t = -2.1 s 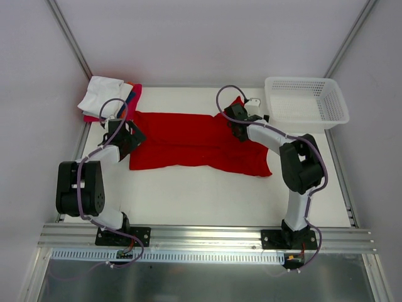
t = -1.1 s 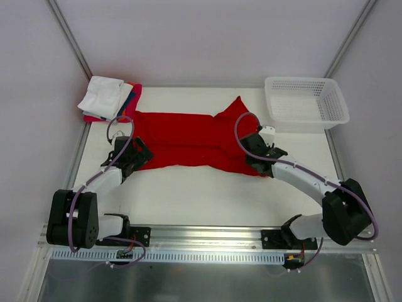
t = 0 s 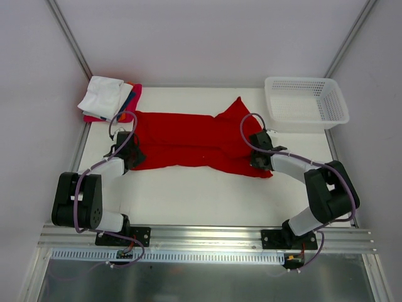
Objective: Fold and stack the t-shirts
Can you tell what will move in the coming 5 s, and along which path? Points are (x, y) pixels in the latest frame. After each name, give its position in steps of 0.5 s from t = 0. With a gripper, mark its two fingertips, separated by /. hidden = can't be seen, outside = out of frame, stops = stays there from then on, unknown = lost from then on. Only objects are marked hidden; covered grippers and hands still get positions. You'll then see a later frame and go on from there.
red t-shirt: (203, 140) (203, 142) (204, 144) (204, 147) (204, 151) (204, 156) (202, 159) stops
robot's left gripper: (142, 158)/(143, 158) (139, 168)/(139, 168) (130, 164)/(130, 164) (144, 156)/(145, 156) (147, 161)/(147, 161) (144, 177)/(144, 177) (129, 163)/(145, 149) (125, 158)/(144, 147) (126, 163)/(145, 153) (128, 155)/(147, 144) (131, 152)/(149, 141)
robot's right gripper: (257, 163)/(257, 163) (265, 170)/(265, 170) (274, 170)/(274, 170) (258, 163)/(258, 163) (259, 171)/(259, 171) (268, 186)/(268, 186) (258, 178)/(277, 187) (229, 161)/(248, 166) (231, 164)/(250, 169) (233, 121)/(252, 124) (223, 123)/(239, 126)

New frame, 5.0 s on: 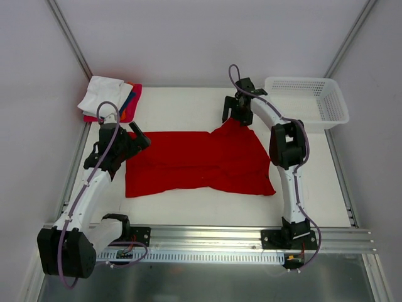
robot's left gripper: (131, 151)/(149, 140) (135, 153)/(152, 142) (132, 158)/(150, 147) (120, 140)/(139, 131) (111, 131)/(129, 123) (116, 139)/(135, 132) (121, 138)/(136, 133) (123, 140)/(134, 135) (127, 139)/(128, 138) (127, 138)/(127, 138) (131, 127)/(131, 127)
robot's right gripper: (224, 122)/(240, 125) (218, 117)/(232, 121) (227, 120)/(227, 120) (229, 123)/(229, 123) (232, 127)/(232, 127) (235, 128)/(235, 128) (236, 130)/(236, 130) (236, 130)/(236, 130) (237, 131)/(237, 131) (237, 130)/(237, 130) (241, 126)/(241, 126)

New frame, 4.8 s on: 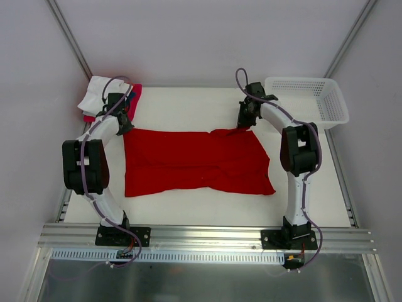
red t-shirt: (199, 161) (199, 161) (199, 164) (201, 171) (202, 173) stops
robot's left gripper: (126, 131)/(127, 131) (135, 128)/(135, 128) (127, 138)/(127, 138) (133, 158)/(134, 157) (130, 170)/(131, 169) (124, 175)/(126, 174) (114, 181)/(132, 166) (132, 156)/(151, 147) (184, 151)/(201, 152) (238, 162)/(248, 166) (248, 193)/(252, 195)
robot's right gripper: (238, 127)/(238, 127) (244, 126)/(244, 126) (253, 141)/(253, 141) (259, 159)/(259, 159) (262, 170)/(262, 170) (262, 179)/(262, 179) (253, 186)/(273, 190) (249, 175)/(269, 179) (255, 181)/(255, 181) (251, 182)/(266, 186) (258, 183)/(279, 189)

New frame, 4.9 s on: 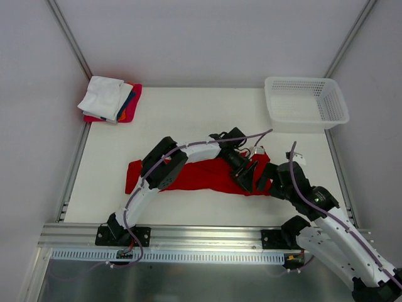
red t-shirt: (202, 174) (202, 175) (200, 170) (194, 164) (188, 159) (188, 159) (187, 158) (185, 155) (168, 152) (155, 150) (153, 149)
robot's left gripper: (247, 190)/(253, 192) (254, 190)/(255, 190) (252, 176)/(252, 177) (236, 153)/(236, 153) (215, 124)/(215, 124) (237, 140)/(238, 140) (226, 141)/(226, 141) (221, 134)/(221, 134) (193, 116)/(193, 116) (162, 108)/(176, 105) (171, 68)/(193, 68)
robot's right gripper: (258, 182)/(279, 189) (262, 187)/(283, 194) (264, 187)/(285, 195) (264, 187)/(285, 194) (266, 187)/(287, 194) (264, 187)/(285, 194) (266, 188)/(287, 195) (267, 184)/(289, 191) (263, 183)/(286, 189) (258, 182)/(281, 186) (237, 168)/(259, 170)

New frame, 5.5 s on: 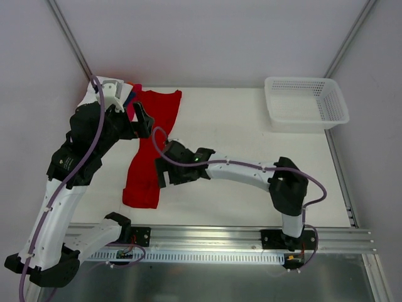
robot's left gripper: (127, 117)/(153, 119) (125, 127)/(151, 129) (126, 133)/(151, 136) (129, 137)/(154, 141) (131, 137)/(156, 139) (123, 147)/(148, 146) (110, 154)/(136, 151) (110, 156)/(136, 154) (114, 159)/(139, 157) (115, 161)/(140, 159) (119, 162)/(144, 160)
robot's right gripper: (160, 185)/(181, 180) (145, 212)/(167, 207) (143, 190)/(164, 187) (146, 183)/(167, 181) (154, 174)/(174, 173) (149, 198)/(169, 195) (139, 197)/(160, 194) (138, 194)/(159, 192) (143, 195)/(162, 193) (152, 196)/(152, 196) (155, 196)/(155, 196)

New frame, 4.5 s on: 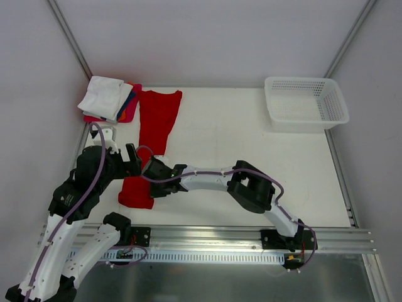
red t-shirt: (151, 148) (154, 148) (157, 148) (161, 148) (166, 146) (168, 144) (168, 145) (169, 155) (173, 165) stops
robot's left gripper: (115, 161)/(141, 159) (121, 161)/(145, 160) (148, 168)/(168, 166) (157, 182)/(173, 174) (149, 161)/(167, 156) (159, 205)/(179, 201) (175, 209)/(196, 207) (172, 193)/(193, 194) (172, 184)/(193, 190) (193, 189)/(205, 207) (181, 180)/(190, 200)
robot's right gripper: (152, 196)/(152, 196) (157, 196)/(157, 196) (174, 191)/(174, 191) (182, 191)/(182, 191) (196, 182)/(196, 182) (200, 179)/(200, 179) (200, 180)/(200, 180) (192, 202)/(192, 202) (193, 211)/(215, 208) (191, 161)/(214, 159) (167, 141)/(167, 141)

